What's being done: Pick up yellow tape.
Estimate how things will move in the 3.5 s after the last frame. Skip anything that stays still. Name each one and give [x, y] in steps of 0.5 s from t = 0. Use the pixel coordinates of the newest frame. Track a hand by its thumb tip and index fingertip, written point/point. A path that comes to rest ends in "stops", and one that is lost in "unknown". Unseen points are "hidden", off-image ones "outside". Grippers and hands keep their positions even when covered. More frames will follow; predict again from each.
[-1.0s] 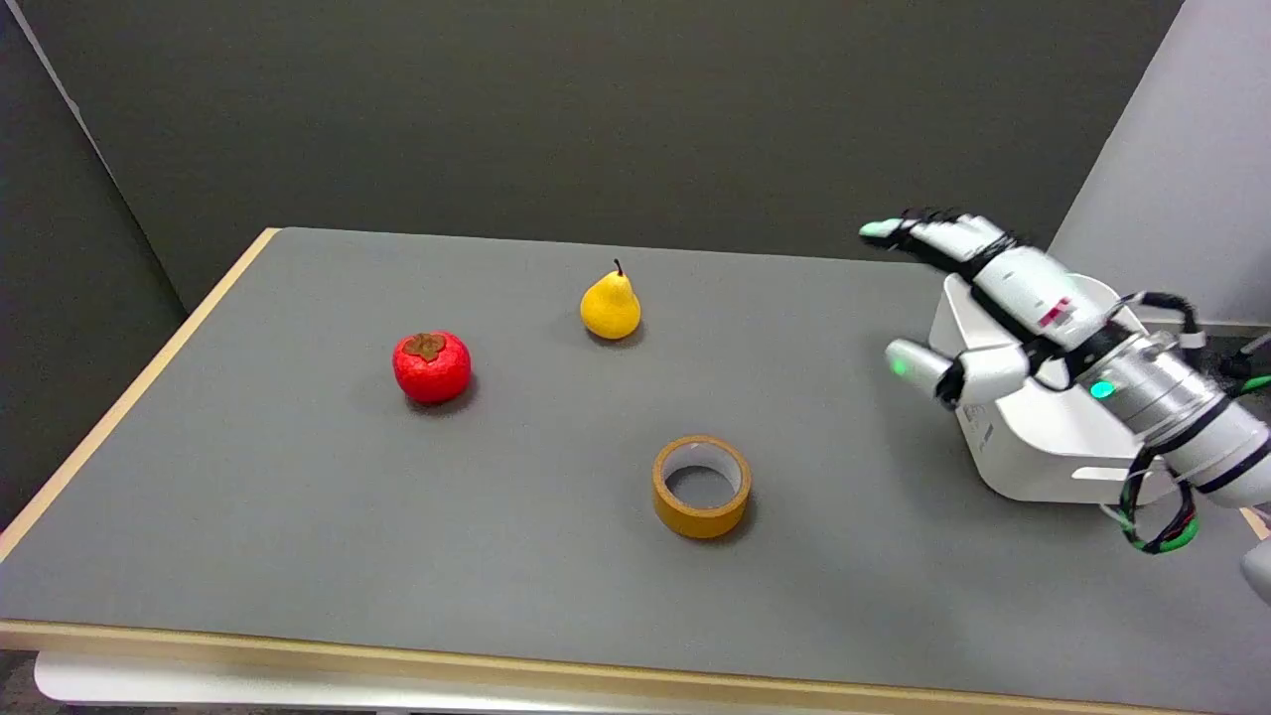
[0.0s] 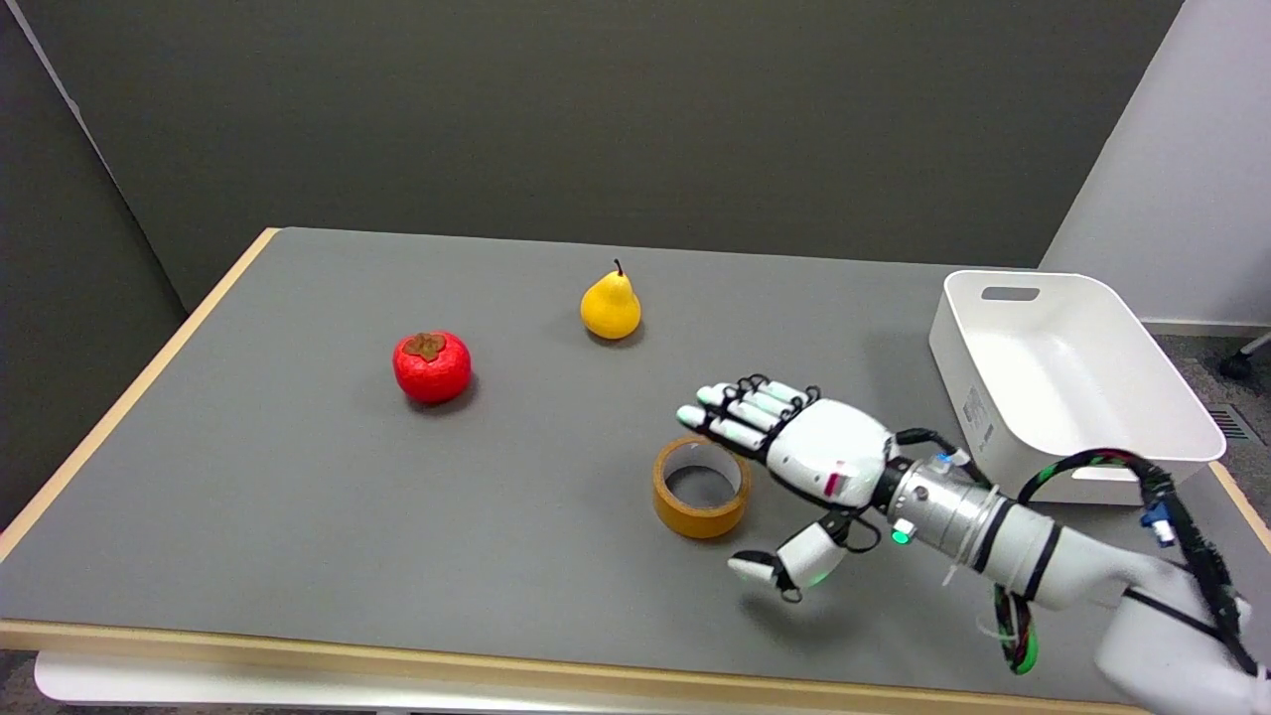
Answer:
yellow tape roll: [701, 487] [701, 487] [703, 486] [705, 484] [708, 483] [715, 483] [733, 479] [755, 459]
white robot hand: [733, 564]/[681, 415] [685, 573]/[633, 422] [670, 566]/[616, 428] [677, 549]/[621, 433] [684, 533]/[626, 439] [691, 524]/[657, 463] [693, 534]/[683, 457] [713, 512]/[709, 435]

